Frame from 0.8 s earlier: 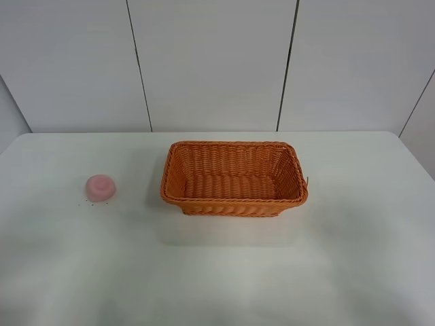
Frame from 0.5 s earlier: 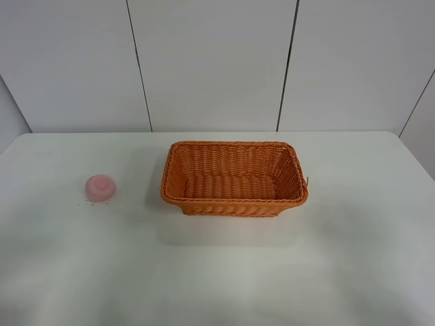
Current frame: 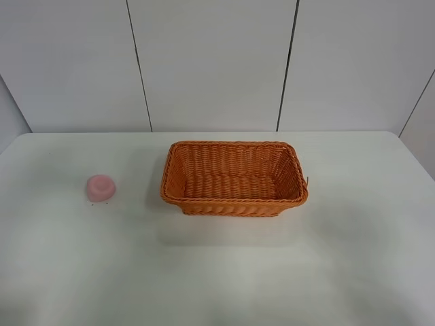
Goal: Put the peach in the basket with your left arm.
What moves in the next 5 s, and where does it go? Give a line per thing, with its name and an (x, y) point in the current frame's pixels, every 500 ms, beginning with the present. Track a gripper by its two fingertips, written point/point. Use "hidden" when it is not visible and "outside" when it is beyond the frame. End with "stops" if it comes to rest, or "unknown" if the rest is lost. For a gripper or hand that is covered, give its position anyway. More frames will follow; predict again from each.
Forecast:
pink peach: (101, 188) (101, 188) (101, 188) (101, 188) (101, 188) (100, 188) (103, 161) (168, 154) (204, 168) (212, 187) (212, 187)
black gripper: outside outside (73, 170)/(106, 169) (84, 177)/(116, 177) (80, 180)/(112, 180) (86, 189)/(111, 189) (94, 158)/(105, 162) (163, 149)/(170, 155) (195, 154)/(211, 163) (193, 160)/(225, 172) (130, 144)/(164, 150)

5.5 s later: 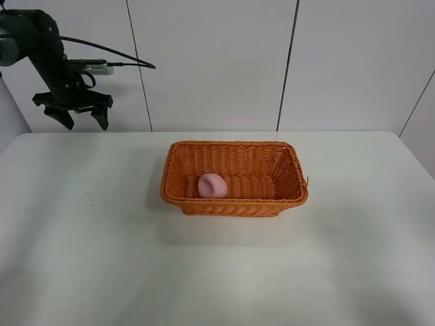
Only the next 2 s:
black gripper: (71, 129)/(105, 130) (54, 126)/(91, 126) (12, 164)/(46, 164) outside outside

